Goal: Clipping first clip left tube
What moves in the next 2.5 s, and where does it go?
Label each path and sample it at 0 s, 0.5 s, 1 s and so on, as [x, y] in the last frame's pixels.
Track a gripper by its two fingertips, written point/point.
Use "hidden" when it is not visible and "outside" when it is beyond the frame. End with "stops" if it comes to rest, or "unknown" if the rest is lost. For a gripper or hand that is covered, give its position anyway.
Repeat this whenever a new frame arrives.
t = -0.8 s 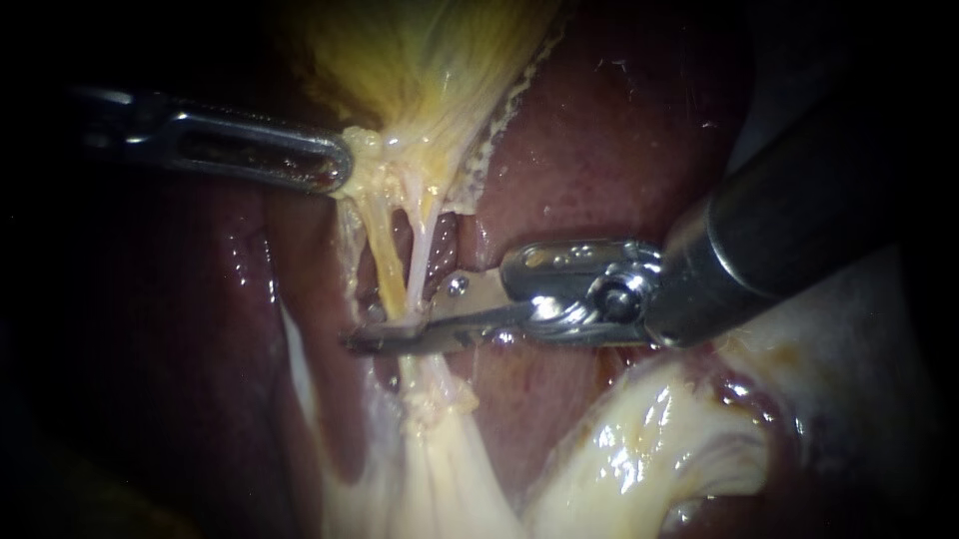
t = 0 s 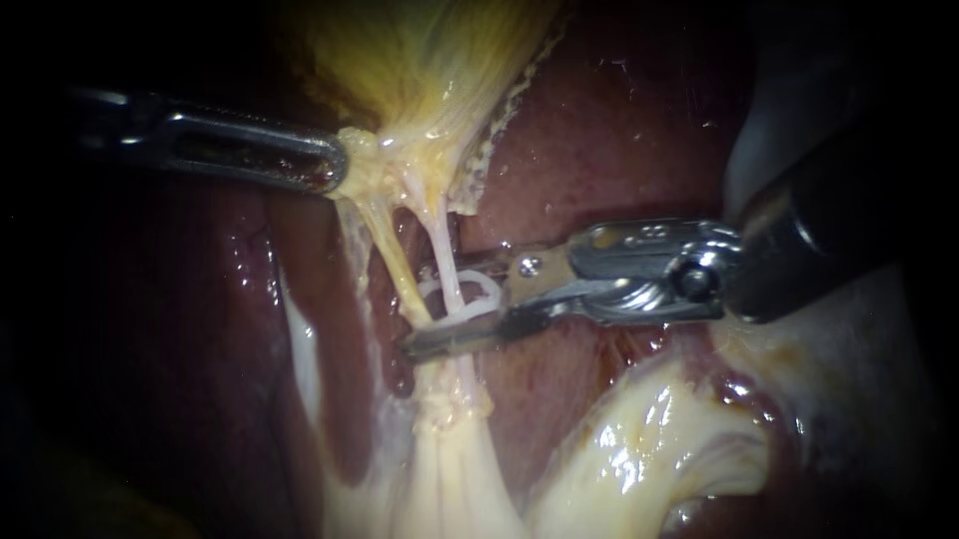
white surgical clip: [458, 299] [480, 314] [492, 327] [462, 333] [430, 341] [411, 383]
right gripper: [420, 275]/[403, 349] [435, 285]/[425, 371] [443, 296]/[437, 390] [418, 307]/[411, 393] [387, 317]/[378, 400] [364, 356]/[361, 445]

